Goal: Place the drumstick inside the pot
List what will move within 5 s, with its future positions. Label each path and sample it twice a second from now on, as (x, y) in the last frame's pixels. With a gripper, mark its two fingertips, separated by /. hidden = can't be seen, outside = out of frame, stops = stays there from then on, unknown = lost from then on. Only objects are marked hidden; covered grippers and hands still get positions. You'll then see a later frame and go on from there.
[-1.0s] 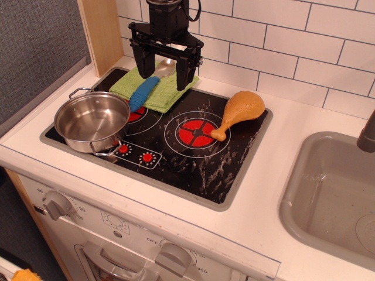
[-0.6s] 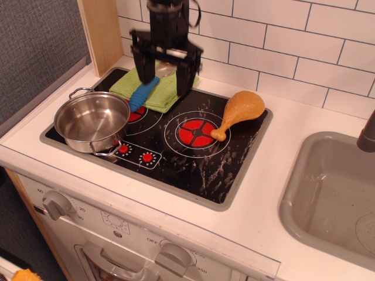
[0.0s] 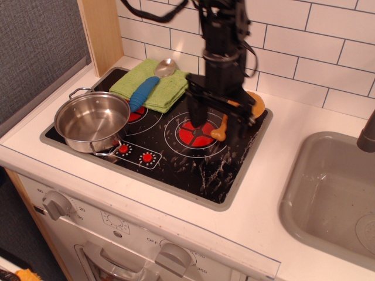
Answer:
orange toy chicken drumstick: (240, 111) (243, 112) (247, 110) (247, 110) (247, 110) (248, 109) (253, 105) (171, 87) (88, 68) (98, 110) (101, 125)
black robot gripper: (196, 126)/(232, 145) (211, 143)/(244, 160) (214, 138)/(249, 154) (241, 138)/(284, 152) (244, 143)/(285, 152) (234, 137)/(269, 142) (240, 135)/(258, 139) (152, 116)/(170, 121) (64, 97)/(81, 102) (65, 104)/(87, 111) (61, 101)/(100, 115)

